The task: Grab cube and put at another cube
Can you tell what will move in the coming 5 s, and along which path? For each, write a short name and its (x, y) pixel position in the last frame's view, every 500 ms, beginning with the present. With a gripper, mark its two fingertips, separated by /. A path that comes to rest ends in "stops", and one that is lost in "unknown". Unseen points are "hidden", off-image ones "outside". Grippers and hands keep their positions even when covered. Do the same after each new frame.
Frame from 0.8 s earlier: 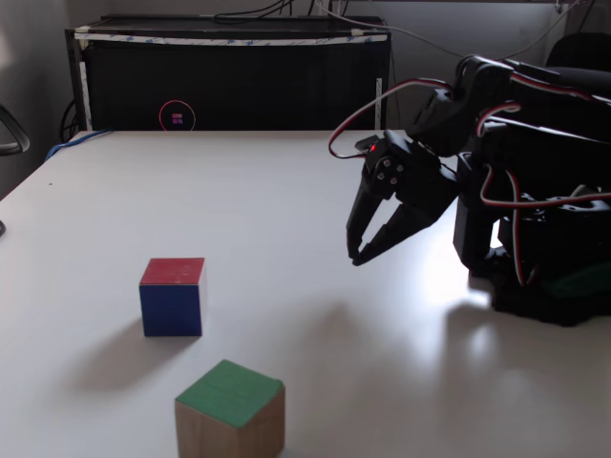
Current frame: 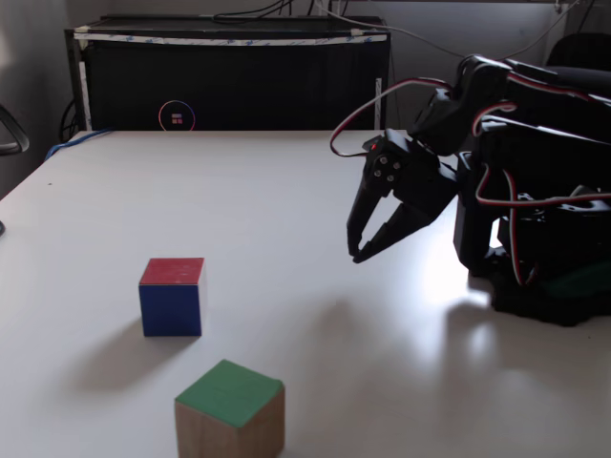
green-topped wooden cube: (230, 422) (230, 422) (230, 422) (230, 422) (230, 422) (230, 422) (227, 426) (224, 430) (219, 423) (207, 312) (200, 241)
gripper: (356, 259)/(356, 259) (333, 218)/(332, 218) (311, 193)/(276, 187) (290, 247)/(217, 264) (294, 309)/(212, 358) (269, 339)/(179, 402) (262, 386)/outside (255, 408)/outside (253, 409)/(209, 452) (248, 336)/(193, 363) (229, 177)/(172, 172)

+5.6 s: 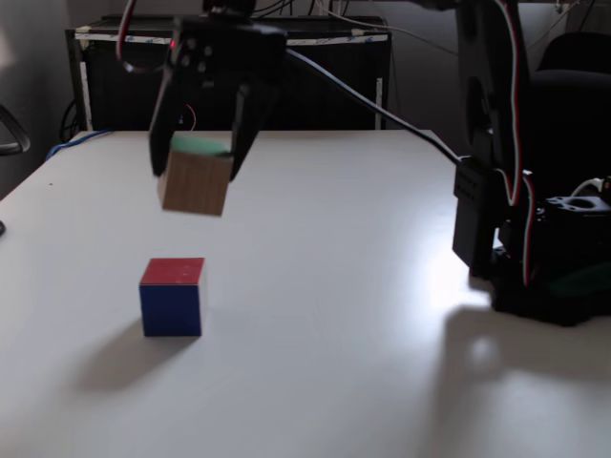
green-topped wooden cube: (195, 176) (184, 214) (177, 226) (174, 234) (172, 241) stops
gripper: (223, 183)/(169, 179) (213, 219)/(159, 219) (204, 231)/(149, 231) (203, 240)/(150, 242) (204, 238)/(131, 240) (248, 190)/(163, 187) (332, 94)/(301, 67) (294, 185)/(294, 185) (331, 262)/(331, 262) (355, 268)/(355, 268) (356, 267)/(356, 267)

